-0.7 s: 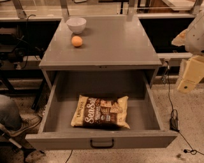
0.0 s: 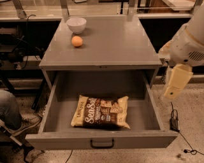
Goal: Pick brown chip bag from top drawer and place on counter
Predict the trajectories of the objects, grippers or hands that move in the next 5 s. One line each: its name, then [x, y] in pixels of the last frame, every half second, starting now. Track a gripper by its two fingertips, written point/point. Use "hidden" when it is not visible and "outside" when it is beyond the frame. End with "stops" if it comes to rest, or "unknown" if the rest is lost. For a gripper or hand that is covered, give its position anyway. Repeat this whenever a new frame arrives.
brown chip bag: [101, 112] [101, 112] [101, 112] [101, 112] [101, 112] [101, 112] [101, 112] [102, 110] [106, 105] [114, 97] [123, 88]
robot gripper: [165, 101]/[159, 54] [138, 108]/[137, 67] [125, 112]/[126, 75] [119, 114]/[121, 80] [113, 117]/[115, 86] [109, 120]/[112, 90] [106, 121]/[110, 93] [107, 119]/[110, 96] [110, 110]/[113, 96] [119, 99]/[122, 93] [131, 92]/[133, 86]

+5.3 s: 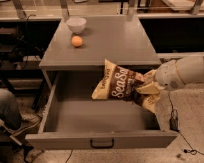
brown chip bag: [127, 85] [125, 61] [124, 33] [125, 17] [123, 12] [123, 14] [125, 18] [128, 21] [129, 24] [130, 32] [130, 40]
robot gripper: [135, 90]/[138, 84] [135, 68]/[137, 62] [135, 40]/[138, 35] [133, 23]/[136, 19] [130, 17]/[134, 14] [129, 18]/[132, 15] [131, 22]/[134, 19] [133, 25]/[136, 22] [135, 28]/[138, 25] [132, 30]/[139, 25] [129, 32]/[140, 25]

